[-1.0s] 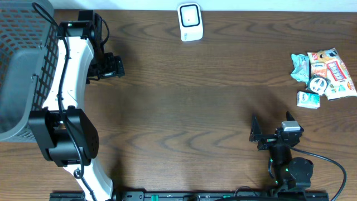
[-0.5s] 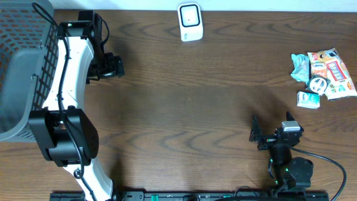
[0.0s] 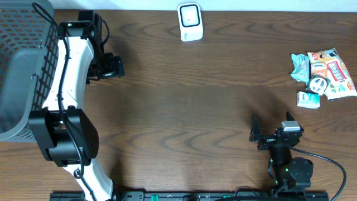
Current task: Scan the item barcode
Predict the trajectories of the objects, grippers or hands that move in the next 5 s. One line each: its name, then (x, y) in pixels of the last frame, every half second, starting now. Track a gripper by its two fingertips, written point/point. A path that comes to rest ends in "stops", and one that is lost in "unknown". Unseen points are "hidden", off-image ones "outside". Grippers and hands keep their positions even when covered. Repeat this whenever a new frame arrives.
robot's left gripper: (90, 82)/(118, 77) (99, 80)/(128, 75) (98, 121)/(127, 117) (101, 120)/(130, 120) (104, 116)/(132, 118) (107, 111)/(136, 117) (100, 112)/(129, 115) stops

